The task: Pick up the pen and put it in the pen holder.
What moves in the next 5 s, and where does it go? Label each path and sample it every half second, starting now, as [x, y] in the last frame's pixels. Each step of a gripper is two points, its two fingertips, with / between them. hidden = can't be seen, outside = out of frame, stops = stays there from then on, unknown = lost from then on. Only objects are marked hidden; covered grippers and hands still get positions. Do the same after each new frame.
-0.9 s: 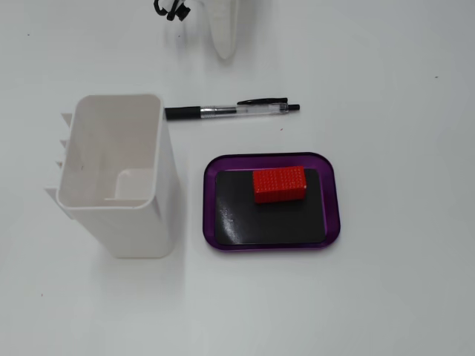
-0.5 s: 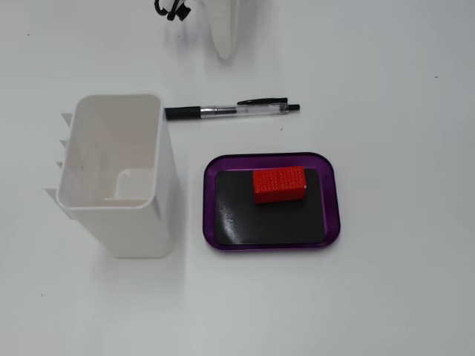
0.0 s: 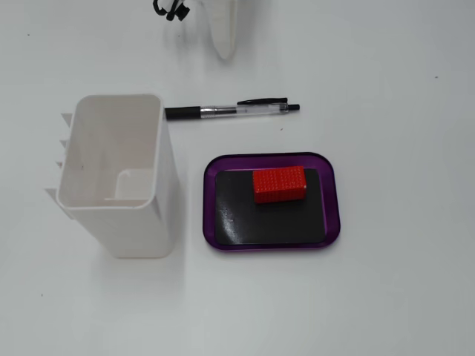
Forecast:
black and clear pen: [226, 111] [226, 111] [226, 111] [225, 109] [224, 99] [232, 85] [258, 84] [280, 134] [284, 146] [284, 146] [280, 150]
white gripper: [224, 59]/[227, 55] outside outside [246, 109]/[243, 87] [246, 106]/[243, 82] [245, 96]/[243, 78] outside outside [253, 93]/[253, 87] [252, 129]/[252, 123] [211, 143]/[212, 137]

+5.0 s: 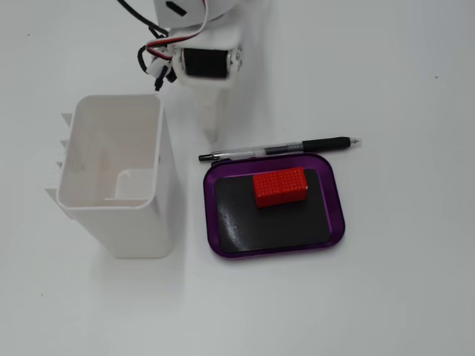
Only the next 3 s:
black and clear pen: [280, 150] [280, 150] [280, 150] [280, 150] [274, 137] hidden hidden
purple tray with black mat: [274, 205] [274, 205] [280, 211] [286, 216] stops
white gripper: [211, 143]/[212, 137] [203, 151]/[205, 145] [235, 157]/[234, 139] [266, 163]/[263, 133] [266, 146]/[263, 133] outside outside

